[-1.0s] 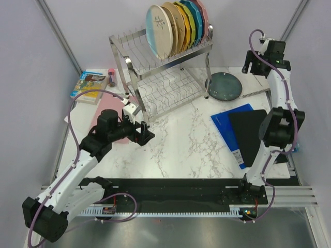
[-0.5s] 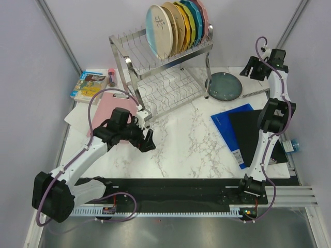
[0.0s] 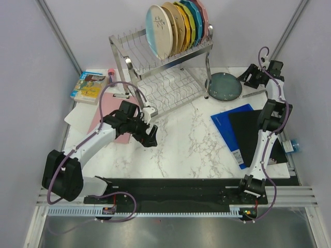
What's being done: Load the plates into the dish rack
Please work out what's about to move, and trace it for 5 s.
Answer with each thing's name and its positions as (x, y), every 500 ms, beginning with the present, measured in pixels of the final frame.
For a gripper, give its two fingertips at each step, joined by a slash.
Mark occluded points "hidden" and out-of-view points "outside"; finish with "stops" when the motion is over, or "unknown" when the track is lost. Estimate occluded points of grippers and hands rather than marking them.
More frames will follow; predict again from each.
dark teal plate: (223, 86) (223, 86) (224, 86) (228, 84) (238, 86) (238, 101) (225, 122) (200, 121) (184, 123) (174, 125) (175, 132)
robot's left gripper: (147, 135)/(157, 144) (149, 131)/(159, 140) (148, 129)/(158, 139) (147, 128)/(157, 139) (144, 129)/(154, 140) (149, 134)/(160, 140) (159, 137)/(166, 136) (162, 137)/(168, 133) (163, 133)/(168, 130) (164, 132)/(164, 132) (163, 137)/(163, 137)
robot's right gripper: (237, 80)/(244, 84) (236, 83)/(240, 86) (239, 87)/(239, 87) (246, 81)/(246, 81) (260, 78)/(260, 78) (258, 96)/(258, 96) (246, 112)/(246, 112) (217, 108)/(217, 108) (199, 111)/(199, 111) (190, 112)/(190, 112) (188, 121)/(191, 123)

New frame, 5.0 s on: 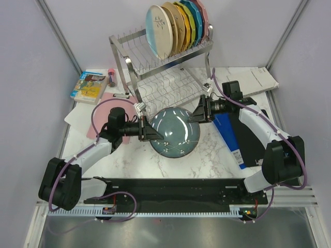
dark teal plate: (175, 132) (174, 132) (174, 131) (185, 111) (190, 55) (171, 31) (159, 21) (155, 28) (150, 35) (152, 34) (153, 34)
robot's left gripper: (163, 137)/(163, 137) (163, 137)/(163, 137) (163, 136)/(163, 136) (154, 130)/(158, 131) (129, 117)/(141, 125) (129, 122)/(141, 129) (132, 124)/(143, 131) (132, 125)/(143, 131) (133, 125)/(144, 130) (134, 125)/(145, 130) (134, 123)/(145, 128)
robot's right gripper: (188, 121)/(191, 123) (186, 126)/(188, 127) (184, 125)/(185, 126) (196, 119)/(196, 119) (211, 54)/(211, 53) (162, 36)/(163, 35) (179, 22)/(180, 22) (169, 33)/(170, 33) (162, 39)/(163, 39) (157, 36)/(160, 34) (153, 30)/(169, 26)

